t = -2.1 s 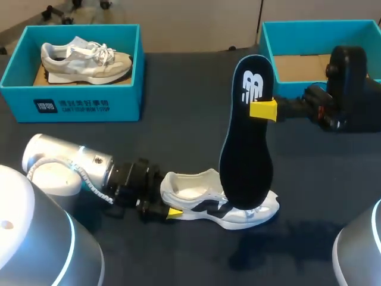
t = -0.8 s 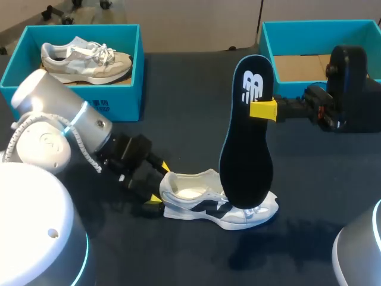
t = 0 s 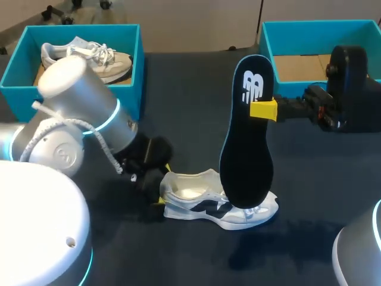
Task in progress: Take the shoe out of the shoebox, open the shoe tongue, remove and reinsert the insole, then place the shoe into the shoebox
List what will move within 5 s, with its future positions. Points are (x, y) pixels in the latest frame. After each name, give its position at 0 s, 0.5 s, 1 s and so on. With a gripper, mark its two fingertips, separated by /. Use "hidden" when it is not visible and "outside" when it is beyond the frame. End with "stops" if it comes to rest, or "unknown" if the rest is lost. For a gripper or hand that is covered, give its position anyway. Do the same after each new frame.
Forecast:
white sneaker with black trim: (218, 201) (218, 201) (218, 201) (218, 201) (218, 201) (218, 201) (218, 201) (218, 198) (212, 195) (196, 195) (187, 198)
robot's left gripper: (167, 175)/(162, 202) (170, 170)/(165, 198) (171, 175)/(164, 203) (183, 160)/(177, 189) (199, 156)/(194, 184) (210, 164)/(206, 191) (212, 173)/(211, 185) (213, 179)/(213, 180) (208, 177)/(208, 178) (200, 171)/(198, 172) (193, 175)/(192, 175)

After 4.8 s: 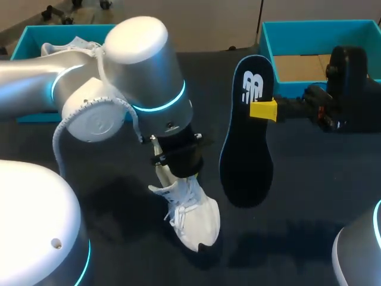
white sneaker with black trim: (186, 195) (188, 202) (190, 210) (193, 215) (197, 220) (200, 217) (202, 214) stops
robot's left gripper: (194, 174)/(192, 175) (193, 175)/(191, 176) (197, 190)/(196, 190) (202, 203)/(200, 203) (206, 204)/(205, 204) (210, 199)/(208, 199) (212, 198)/(211, 198) (229, 192)/(205, 193) (234, 165)/(202, 175) (218, 134)/(192, 153) (204, 126)/(184, 149)

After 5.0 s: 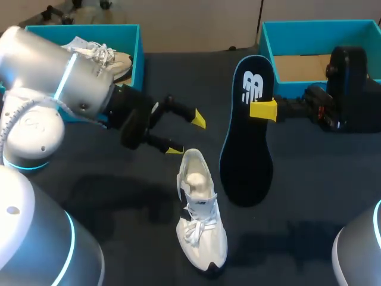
black and blue insole: (248, 135) (248, 135) (248, 136) (251, 123) (253, 104) (248, 96) (246, 93) (237, 92) (226, 93) (220, 94) (218, 96)
robot's left gripper: (204, 126)/(184, 149) (196, 108)/(185, 135) (182, 96)/(180, 123) (180, 93)/(179, 120) (180, 93)/(179, 120) (180, 93)/(179, 120) (180, 93)/(179, 119) (180, 93)/(179, 119) (180, 92)/(180, 118) (190, 85)/(189, 111) (198, 86)/(196, 112)
robot's right gripper: (250, 110)/(250, 110) (250, 110)/(250, 110) (250, 110)/(250, 110) (260, 95)/(260, 95) (253, 74)/(252, 74) (245, 67)/(245, 68) (243, 62)/(242, 62) (228, 62)/(228, 62) (223, 61)/(223, 62) (213, 65)/(213, 65) (212, 64)/(212, 65)

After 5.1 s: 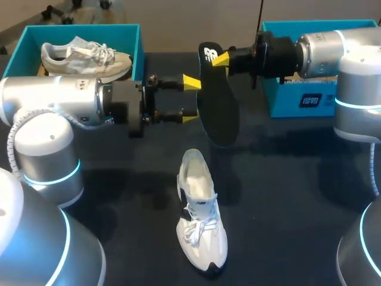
black and blue insole: (217, 96) (217, 96) (218, 95) (219, 94) (219, 93) (209, 96) (197, 99) (179, 103) (177, 103) (180, 103) (180, 104)
robot's left gripper: (200, 87)/(197, 112) (211, 89)/(210, 105) (213, 92)/(212, 100) (217, 93)/(216, 99) (219, 94)/(219, 96) (216, 95)/(216, 96) (197, 97)/(197, 99) (175, 103)/(175, 105) (176, 103)/(176, 104) (179, 103)/(179, 104) (180, 104)/(180, 106)
robot's right gripper: (212, 64)/(212, 65) (212, 65)/(212, 65) (212, 65)/(212, 65) (212, 65)/(212, 65) (212, 64)/(212, 65) (218, 58)/(216, 73) (226, 62)/(226, 81) (226, 59)/(226, 78) (225, 73)/(228, 89) (220, 75)/(229, 91) (220, 76)/(233, 91)

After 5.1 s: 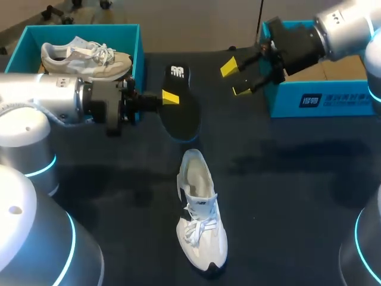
black and blue insole: (180, 104) (170, 101) (170, 92) (169, 83) (168, 82) (167, 80) (170, 84) (173, 83) (167, 83) (171, 92) (174, 101)
robot's left gripper: (179, 102)/(179, 104) (169, 96)/(169, 99) (169, 91)/(169, 94) (168, 77)/(167, 80) (166, 73)/(165, 74) (166, 70)/(166, 71) (169, 73)/(169, 73) (172, 71)/(172, 71) (167, 69)/(167, 68) (168, 79)/(168, 77) (173, 84)/(173, 82)

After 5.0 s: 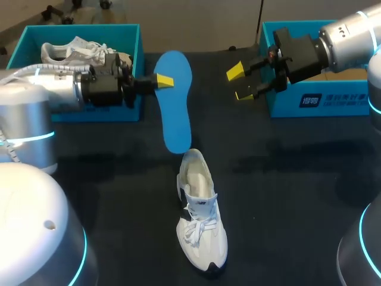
robot's right gripper: (228, 79)/(236, 95) (223, 67)/(238, 87) (204, 57)/(229, 76) (183, 49)/(216, 62) (156, 52)/(195, 60) (147, 59)/(187, 61) (159, 61)/(199, 62) (180, 61)/(216, 70) (192, 65)/(219, 81) (196, 66)/(211, 88) (199, 70)/(206, 95)

